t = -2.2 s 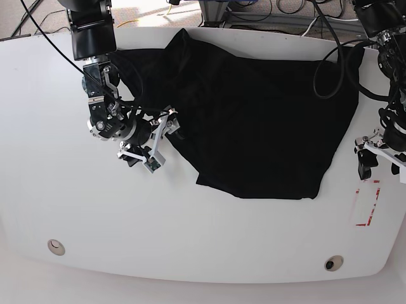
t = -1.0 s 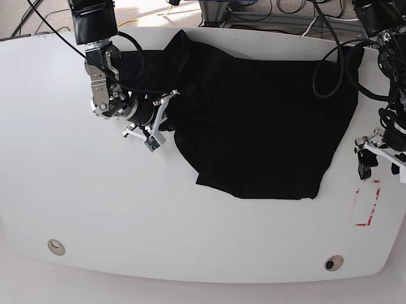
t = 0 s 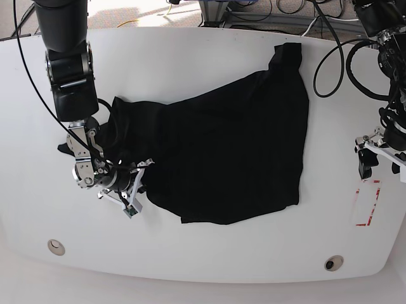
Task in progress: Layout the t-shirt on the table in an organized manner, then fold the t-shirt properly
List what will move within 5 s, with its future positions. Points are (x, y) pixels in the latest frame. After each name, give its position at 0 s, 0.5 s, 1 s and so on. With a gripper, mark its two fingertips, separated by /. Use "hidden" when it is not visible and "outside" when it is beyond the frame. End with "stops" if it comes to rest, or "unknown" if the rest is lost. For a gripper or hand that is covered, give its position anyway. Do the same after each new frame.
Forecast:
robot's left gripper: (394, 176)/(366, 181) (394, 177)/(366, 181) (394, 177)/(366, 181) (394, 177)/(366, 181) (392, 177)/(364, 181) (387, 177)/(359, 180) (386, 173)/(358, 177) (354, 147)/(326, 142) (333, 125)/(306, 118) (317, 111)/(290, 102) (317, 105)/(290, 96)
robot's right gripper: (148, 189)/(147, 190) (164, 195)/(155, 200) (138, 182)/(118, 191) (125, 134)/(104, 143) (132, 119)/(112, 128) (127, 127)/(118, 131) (123, 127)/(122, 127) (121, 133)/(120, 134) stops

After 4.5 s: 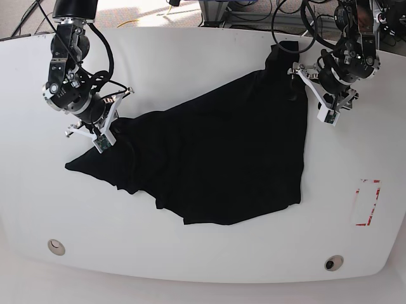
black t-shirt: (212, 151) (212, 151) (212, 151) (212, 153) (212, 157) (211, 162) (208, 180) (200, 219) (198, 253) (201, 268) (199, 263)
robot's left gripper: (317, 112)/(290, 103) (317, 106)/(290, 97) (316, 99)/(290, 91) (298, 103)/(283, 98) (288, 102)/(286, 101) (304, 119)/(303, 119) (320, 199)/(319, 199) (338, 271)/(337, 270) outside outside outside
robot's right gripper: (121, 132)/(120, 133) (121, 132)/(120, 132) (121, 132)/(120, 132) (121, 132)/(120, 132) (121, 132)/(121, 132) (112, 145)/(112, 146) (87, 185)/(86, 186) (52, 240)/(51, 240) (32, 274)/(31, 275) (26, 302)/(25, 302) outside

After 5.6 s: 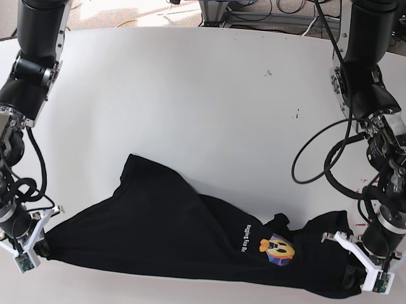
black t-shirt: (189, 237) (219, 204) (235, 177) (238, 155) (238, 137) (237, 130) (236, 123) stops
robot's left gripper: (347, 294)/(345, 293) (348, 228)/(347, 228) (346, 165)/(345, 164) (339, 114)/(338, 113) (338, 90)/(337, 90) (344, 88)/(328, 76) (350, 87)/(331, 72) (354, 116)/(334, 101) (360, 148)/(339, 134) (395, 144)/(371, 136) outside/(397, 139)
robot's right gripper: (45, 255)/(45, 255) (68, 205)/(67, 205) (75, 162)/(74, 162) (84, 119)/(83, 120) (91, 92)/(91, 92) (97, 77)/(87, 81) (101, 59)/(81, 67) (92, 108)/(71, 116) (135, 157)/(116, 170) (177, 175)/(161, 188) (199, 184)/(182, 196)

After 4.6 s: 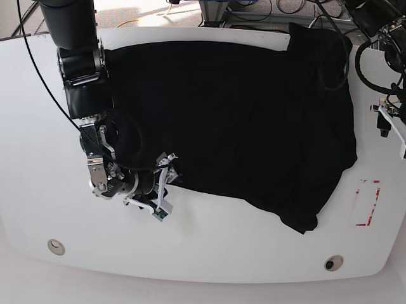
black t-shirt: (236, 120) (236, 120) (236, 120) (235, 119) (234, 119) (210, 124) (174, 133) (166, 135) stops
robot's left gripper: (404, 144)/(381, 138) outside/(399, 138) outside/(405, 128) outside/(403, 124) outside/(403, 124) outside/(401, 125) outside/(388, 129) (391, 140)/(368, 132) (352, 145)/(329, 134) (312, 135)/(290, 123) (282, 123)/(261, 109)
robot's right gripper: (182, 178)/(166, 191) (202, 182)/(186, 193) (213, 178)/(198, 190) (213, 169)/(205, 176) (204, 170)/(202, 171) (172, 176)/(171, 176) (118, 170)/(117, 171) (118, 168)/(108, 170) (123, 173)/(98, 182) (132, 180)/(105, 194) (133, 174)/(106, 189)

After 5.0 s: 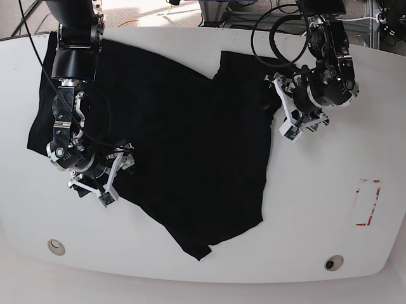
black t-shirt: (164, 134) (164, 134) (171, 132) (202, 127) (219, 128) (230, 129) (230, 129) (229, 130) (224, 130) (205, 132) (186, 135)
robot's left gripper: (282, 123)/(261, 109) (274, 114)/(255, 102) (278, 112)/(269, 106) (307, 124)/(307, 124) (333, 155)/(333, 154) (333, 158)/(332, 158) (333, 158)/(332, 158) (334, 161)/(334, 160) (342, 167)/(326, 154) stops
robot's right gripper: (133, 174)/(106, 189) (131, 175)/(104, 189) (130, 180)/(103, 196) (131, 172)/(102, 189) (142, 164)/(115, 182) (172, 203)/(146, 213) (190, 227)/(166, 230) (204, 205)/(181, 210) (207, 192)/(184, 198) (198, 193)/(194, 194) (153, 193)/(152, 193)

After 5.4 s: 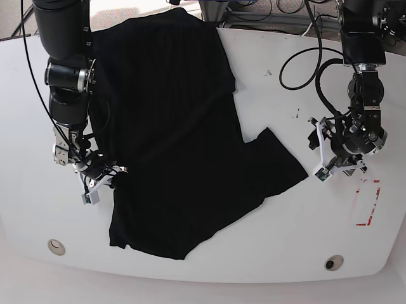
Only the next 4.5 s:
black t-shirt: (170, 137) (168, 137) (168, 137) (168, 137) (168, 137) (171, 137) (184, 136) (193, 133) (195, 129) (195, 129)
robot's left gripper: (326, 164)/(310, 149) (285, 136)/(269, 122) (251, 117)/(236, 99) (233, 107)/(220, 88) (226, 101)/(213, 82) (227, 99)/(218, 84) (243, 105)/(241, 102) (282, 120)/(281, 117) (310, 146)/(308, 143) (314, 155)/(312, 151)
robot's right gripper: (121, 186)/(118, 186) (118, 187)/(109, 187) (119, 187)/(107, 187) (125, 188)/(113, 188) (125, 187)/(113, 187) (125, 187)/(113, 187) (124, 186)/(113, 185) (122, 171)/(110, 173) (122, 197)/(108, 201) (126, 228)/(113, 228)

